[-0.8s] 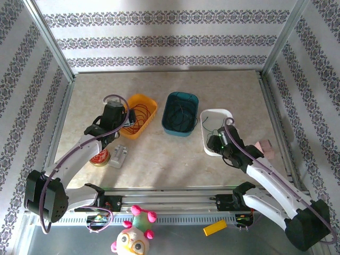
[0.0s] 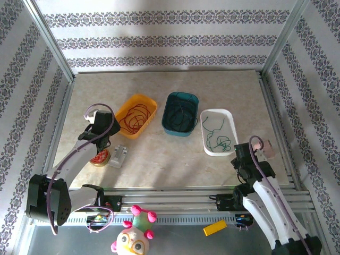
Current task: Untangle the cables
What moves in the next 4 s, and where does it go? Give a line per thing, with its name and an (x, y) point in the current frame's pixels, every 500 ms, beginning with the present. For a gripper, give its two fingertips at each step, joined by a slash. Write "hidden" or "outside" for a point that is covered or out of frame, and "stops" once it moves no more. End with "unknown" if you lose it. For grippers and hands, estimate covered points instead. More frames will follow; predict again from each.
orange basket: (135, 116) (135, 116) (140, 113) (141, 110) (143, 107) (145, 104) stops
white basket: (219, 132) (218, 131) (215, 114) (216, 114) stops
red cable: (136, 118) (136, 118) (141, 115) (142, 113) (144, 110) (146, 107) stops
green cable: (217, 137) (217, 135) (215, 117) stops
robot's left gripper: (98, 131)/(112, 123) (108, 140)/(121, 133) (128, 140)/(141, 136) (151, 127)/(164, 125) (143, 118)/(161, 119) (82, 128)/(102, 120) (88, 129)/(106, 124) (95, 120)/(114, 117) (95, 120)/(114, 118)
robot's right gripper: (238, 162)/(245, 170) (228, 161)/(235, 167) (216, 134)/(224, 139) (221, 129)/(229, 134) (223, 128)/(232, 132) (217, 126)/(237, 126) (232, 122)/(251, 126) (223, 117)/(241, 118) (222, 117)/(241, 118)

